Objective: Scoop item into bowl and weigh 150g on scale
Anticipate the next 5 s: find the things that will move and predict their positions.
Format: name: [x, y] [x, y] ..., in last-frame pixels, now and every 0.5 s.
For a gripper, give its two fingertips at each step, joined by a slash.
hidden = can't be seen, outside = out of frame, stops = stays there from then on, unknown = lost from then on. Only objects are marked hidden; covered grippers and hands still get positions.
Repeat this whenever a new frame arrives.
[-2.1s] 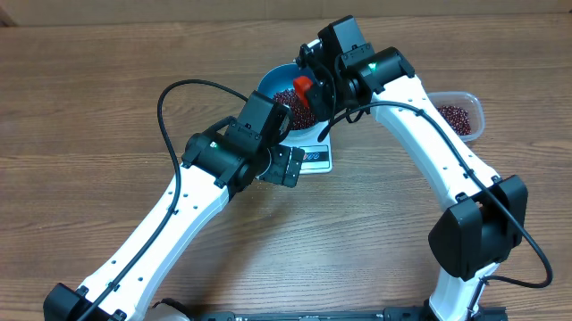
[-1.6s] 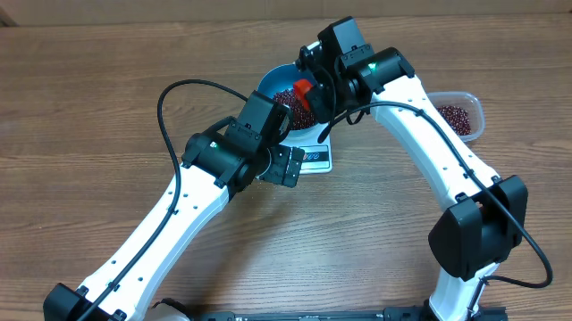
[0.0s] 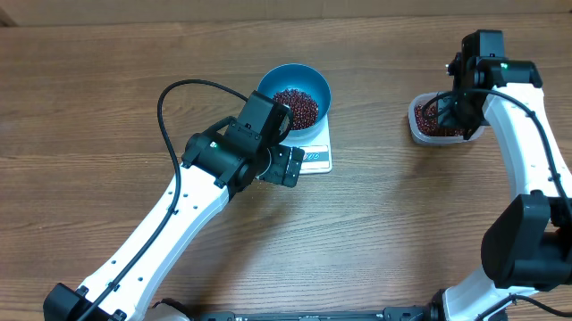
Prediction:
red measuring scoop with blue handle end: hidden hidden hidden [435, 117] [441, 120] [439, 124] [441, 125] [444, 124] [445, 119] [446, 113] [416, 106]
robot's right gripper: [453, 121]/[453, 121] [452, 128]/[452, 128] [429, 128]/[429, 128] [428, 126]/[428, 126] [439, 126]/[439, 126] [434, 130]/[434, 130] [439, 130]/[439, 130] [449, 132]/[449, 132] [463, 133]/[463, 133] [460, 124]/[460, 124] [418, 115]/[418, 115]

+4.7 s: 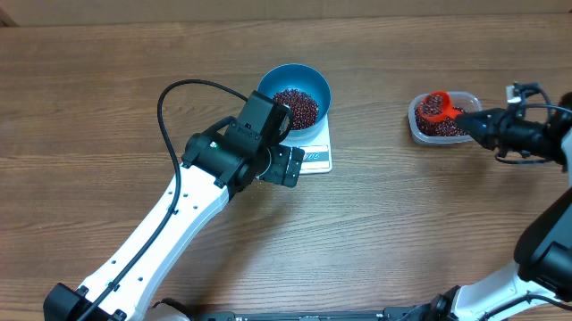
red measuring scoop with blue handle end: [446, 111] [389, 102] [332, 93] [319, 92] [317, 93] [317, 93] [316, 97] stops
robot's right gripper: [451, 120]/[451, 120] [389, 100]/[389, 100] [337, 98]/[337, 98] [323, 103]/[323, 103] [323, 99]/[323, 99] [323, 100]/[323, 100] [323, 100]/[323, 100] [324, 103]/[324, 103] stops

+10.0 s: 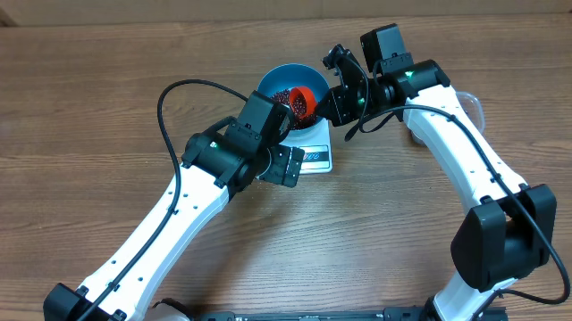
red measuring scoop with blue handle end: [310, 105] [310, 105] [311, 103] [311, 102] [312, 100] [395, 91] [471, 104] hidden hidden [451, 120] [448, 126]
robot's right gripper: [319, 110]/[319, 110] [319, 111]/[319, 111] [319, 111]/[319, 111] [319, 111]/[319, 111] [328, 103]/[328, 103] [409, 91]/[409, 91] [474, 111]/[474, 111] [463, 115]/[463, 115] [469, 116]/[469, 116] [447, 112]/[453, 112] [429, 119]/[452, 121]

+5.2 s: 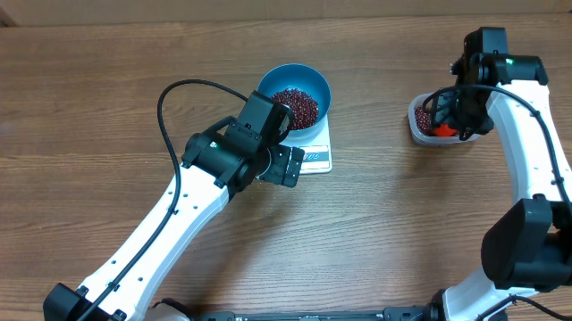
robot's right gripper: [434, 123]/[461, 127] [437, 129]/[466, 134] [407, 124]/[435, 124] [354, 151]/[382, 129] [353, 152]/[381, 129] [363, 151]/[395, 128] [368, 139]/[405, 103] [357, 203]/[388, 165] [354, 224]/[387, 185] [359, 217]/[396, 182] [374, 199]/[417, 175]

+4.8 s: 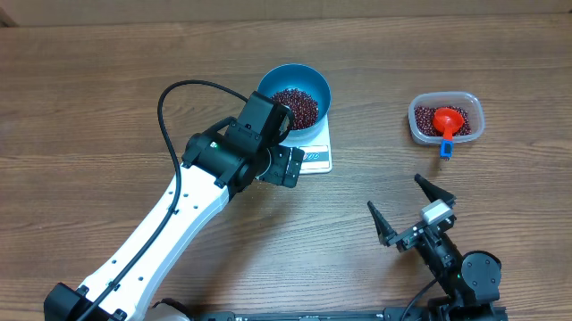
robot's left gripper: [249, 152]/[294, 165] [249, 152]/[294, 165] [249, 152]/[294, 165] [244, 153]/[290, 166] [150, 177]/[203, 177] [165, 190]/[205, 188] [148, 182]/[184, 176] [152, 193]/[189, 183] [151, 193]/[190, 183] [151, 193]/[190, 183] [156, 190]/[198, 186]

